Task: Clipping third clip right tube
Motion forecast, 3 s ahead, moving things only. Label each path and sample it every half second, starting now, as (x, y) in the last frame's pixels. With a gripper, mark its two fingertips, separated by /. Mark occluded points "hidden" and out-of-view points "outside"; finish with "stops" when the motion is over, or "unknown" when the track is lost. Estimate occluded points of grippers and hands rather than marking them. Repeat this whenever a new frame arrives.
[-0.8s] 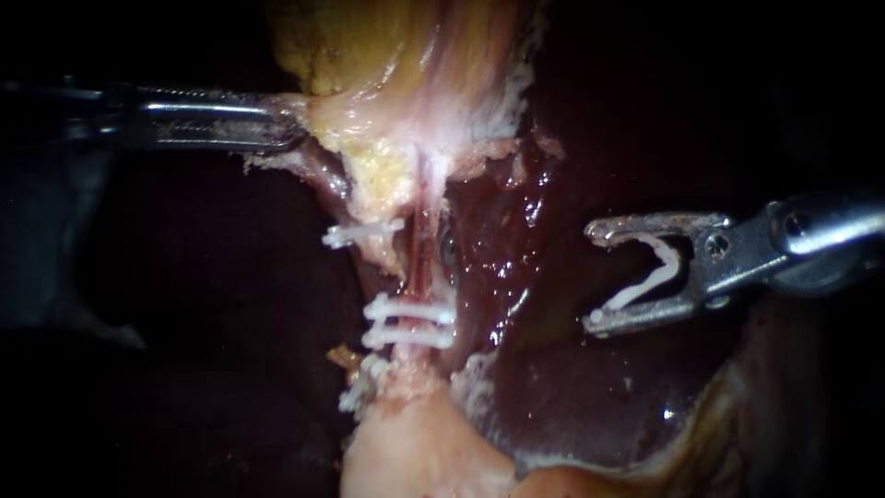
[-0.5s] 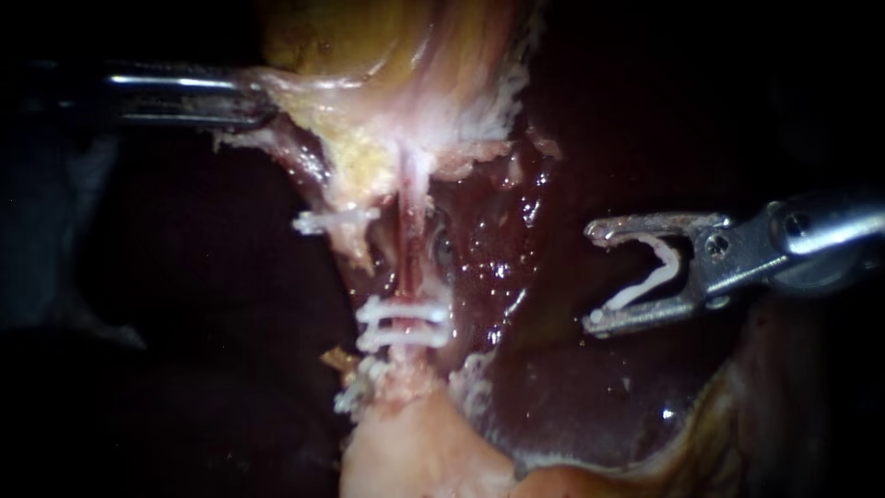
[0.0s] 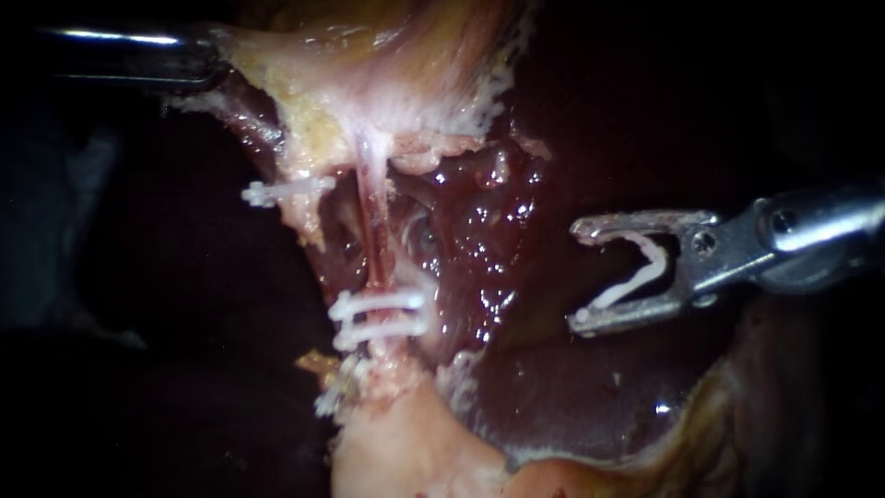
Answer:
white surgical clip: (628, 270) (516, 255) (434, 221) (399, 224) (369, 228) (361, 231) (354, 214)
right gripper: (573, 230)/(571, 325) (466, 219)/(455, 304) (391, 192)/(373, 267) (351, 200)/(334, 268) (314, 209)/(299, 273) (297, 214)/(286, 275) (289, 209)/(283, 231)

